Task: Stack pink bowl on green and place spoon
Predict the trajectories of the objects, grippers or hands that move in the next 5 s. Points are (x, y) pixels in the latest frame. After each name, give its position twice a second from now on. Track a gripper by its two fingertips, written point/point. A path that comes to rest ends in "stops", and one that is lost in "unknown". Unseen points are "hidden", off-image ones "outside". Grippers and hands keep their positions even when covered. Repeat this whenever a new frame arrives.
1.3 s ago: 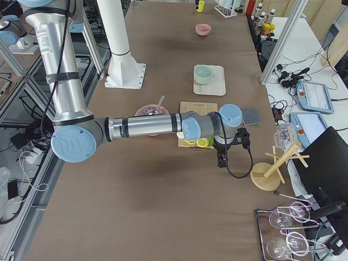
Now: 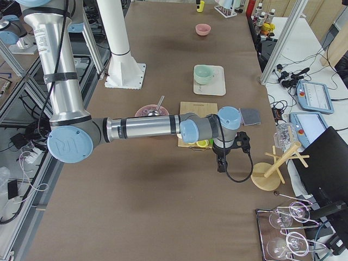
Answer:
left gripper: (198, 9)/(198, 8) (198, 9)/(198, 8) (198, 10)/(198, 8) (199, 11)/(199, 9) (200, 12)/(200, 11) (204, 16)/(204, 15) (207, 20)/(207, 18) (206, 23)/(206, 22) (206, 26)/(206, 25) (206, 28)/(206, 27) (209, 28)/(209, 26)
right gripper: (221, 172)/(221, 169) (217, 174)/(217, 170) (216, 167)/(216, 163) (214, 159)/(214, 155) (212, 150)/(212, 147) (205, 138)/(205, 135) (199, 127)/(199, 124) (200, 124)/(200, 122) (202, 121)/(202, 119) (203, 119)/(203, 117) (207, 116)/(207, 115)

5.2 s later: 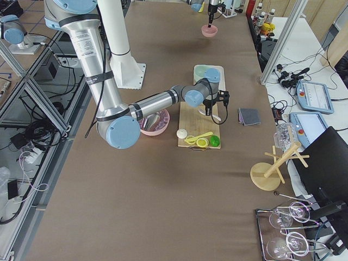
small pink bowl: (209, 31) (212, 44) (215, 57) (205, 64) (204, 66) (203, 68) (203, 69) hidden (203, 69) stops
white spoon: (209, 115) (214, 108) (218, 101) (220, 88) (215, 79) (210, 71) (207, 66) hidden (208, 73) stops
left gripper: (209, 28)/(209, 26) (211, 41)/(211, 39) (213, 54)/(213, 52) (204, 61)/(204, 59) (205, 53)/(205, 51) (208, 45)/(208, 42) (210, 37)/(210, 35) (212, 28)/(212, 27) (210, 15)/(210, 13) (209, 9)/(209, 8) (208, 8)/(208, 7)
right gripper: (208, 116)/(208, 114) (212, 110)/(212, 108) (217, 103)/(217, 101) (216, 90)/(216, 87) (211, 81)/(211, 78) (206, 72)/(206, 70) (207, 73)/(207, 71) (215, 98)/(215, 95) (223, 145)/(223, 142) (227, 165)/(227, 161) (228, 169)/(228, 165)

